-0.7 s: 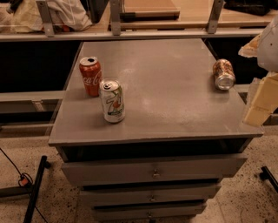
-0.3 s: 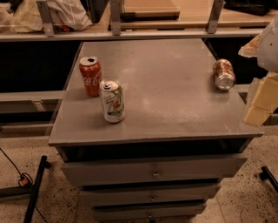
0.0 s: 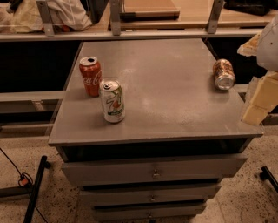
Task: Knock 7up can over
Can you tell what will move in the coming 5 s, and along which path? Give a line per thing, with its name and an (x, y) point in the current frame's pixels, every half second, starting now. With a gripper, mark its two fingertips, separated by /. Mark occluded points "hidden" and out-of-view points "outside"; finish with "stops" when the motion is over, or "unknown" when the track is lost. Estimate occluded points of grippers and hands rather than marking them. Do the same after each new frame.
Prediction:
silver and green 7up can: (113, 101) (113, 101) (113, 101) (113, 101) (113, 101) (113, 101) (113, 101) (113, 101) (111, 102) (111, 102) (123, 92)
robot gripper with yellow fingers: (243, 120)/(238, 51) (222, 118)/(221, 53) (197, 118)/(200, 57) (171, 119)/(176, 61) (145, 121)/(152, 66) (131, 124)/(140, 70) (118, 126)/(129, 74) (105, 126)/(116, 79) (101, 119)/(109, 88) (102, 113)/(108, 95) (115, 103)/(119, 87)

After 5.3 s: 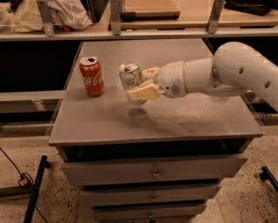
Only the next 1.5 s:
silver and green 7up can: (133, 83) (153, 75) (172, 81) (183, 90)
robot gripper with yellow fingers: (128, 94)/(130, 79) (149, 87)/(148, 73) (170, 93)/(168, 78) (183, 103)/(179, 86)

